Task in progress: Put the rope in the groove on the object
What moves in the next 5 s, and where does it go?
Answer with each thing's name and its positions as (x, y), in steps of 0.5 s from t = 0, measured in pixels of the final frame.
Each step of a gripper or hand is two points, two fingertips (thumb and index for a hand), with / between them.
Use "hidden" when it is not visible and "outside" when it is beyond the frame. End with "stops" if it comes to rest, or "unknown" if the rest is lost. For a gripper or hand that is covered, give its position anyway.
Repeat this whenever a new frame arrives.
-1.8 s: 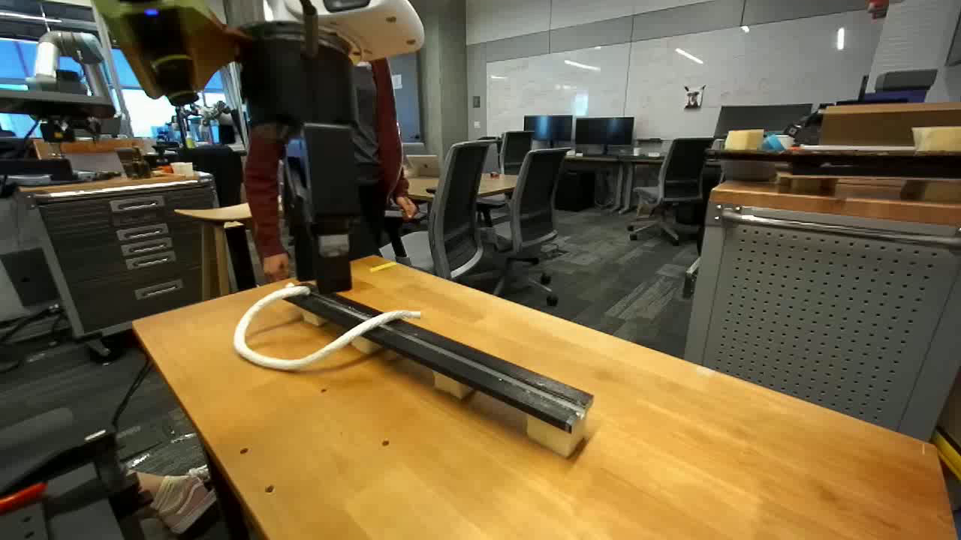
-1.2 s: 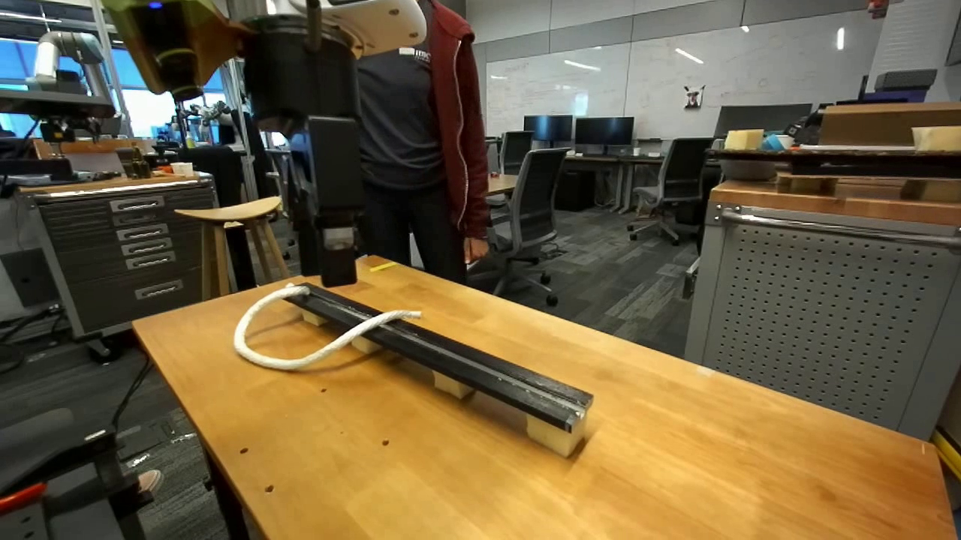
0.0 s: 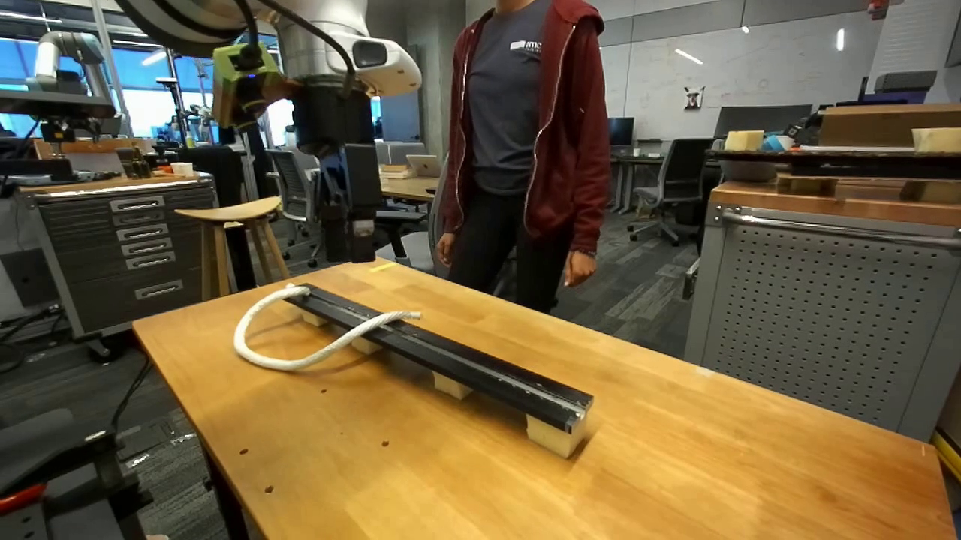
hand on the left: (449, 258)/(446, 266) (457, 262)/(454, 270) (443, 208)/(440, 214) (428, 155)/(425, 159) (429, 159)/(424, 164) (429, 164)/(424, 168) (432, 162)/(426, 167) (437, 153)/(431, 157) (441, 152)/(435, 154) (445, 152)/(438, 150) (449, 152)/(442, 147)
hand on the right: (566, 279)/(569, 287) (576, 271)/(580, 277) (559, 208)/(559, 217) (542, 147)/(537, 159) (540, 148)/(535, 160) (539, 149)/(532, 160) (546, 148)/(539, 158) (565, 144)/(559, 153) (579, 147)/(570, 156) (592, 149)/(581, 159) (604, 152)/(591, 162)
gripper: (366, 262)/(340, 262) (404, 258)/(376, 257) (410, 249)/(384, 244) (394, 283)/(368, 277) (390, 282)/(363, 278) (396, 283)/(369, 278) (414, 294)/(387, 288) (438, 304)/(411, 299) (438, 302)/(412, 299) (422, 308)/(394, 305) (409, 320)/(397, 318)

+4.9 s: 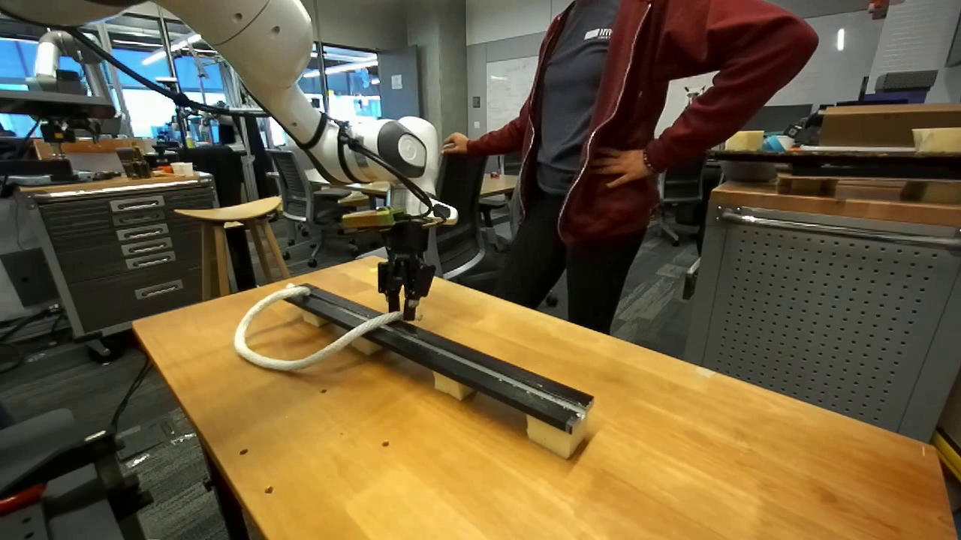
white rope: (308, 334) (313, 332) (318, 330) (342, 328) (370, 330) (395, 333) (410, 336) (424, 316) (427, 323) (429, 332) (428, 342)
hand on the right: (604, 152)/(590, 162) (609, 152)/(597, 163) (614, 153)/(604, 165) stops
gripper: (411, 320)/(395, 317) (407, 318)/(403, 318) (418, 309)/(415, 308) (448, 306)/(446, 303) (479, 315)/(479, 311) (502, 330)/(503, 325) (512, 346)/(516, 340) (523, 341)/(527, 335) (531, 332)/(534, 325) (538, 340)/(541, 334) (542, 375)/(545, 369)

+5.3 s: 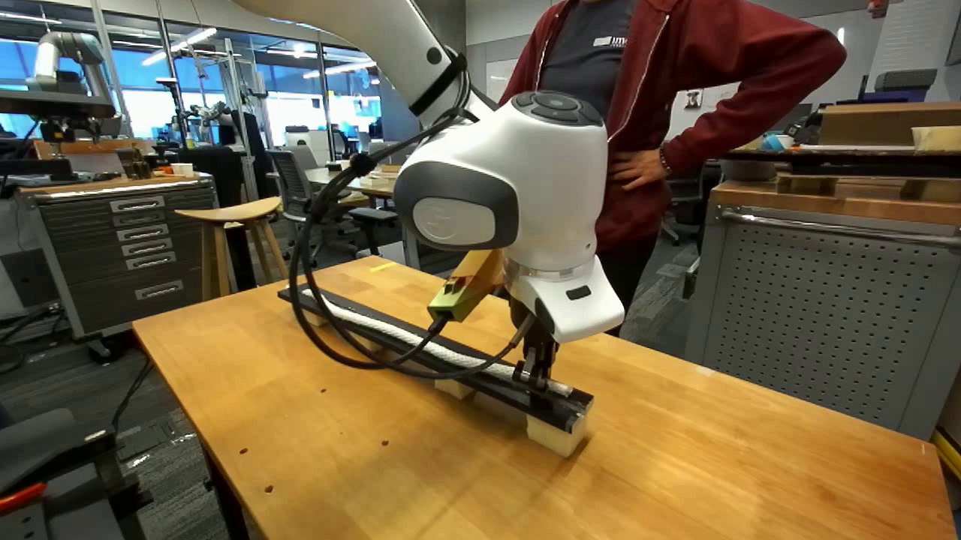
gripper: (538, 390)/(540, 384) (546, 395)/(549, 389) (546, 399)/(550, 393) (546, 400)/(550, 394) (541, 410)/(563, 378) (541, 410)/(570, 365) (528, 374)/(545, 333) (482, 315)/(481, 286) (418, 282)/(406, 261) (377, 267)/(354, 250) (375, 268)/(351, 251)

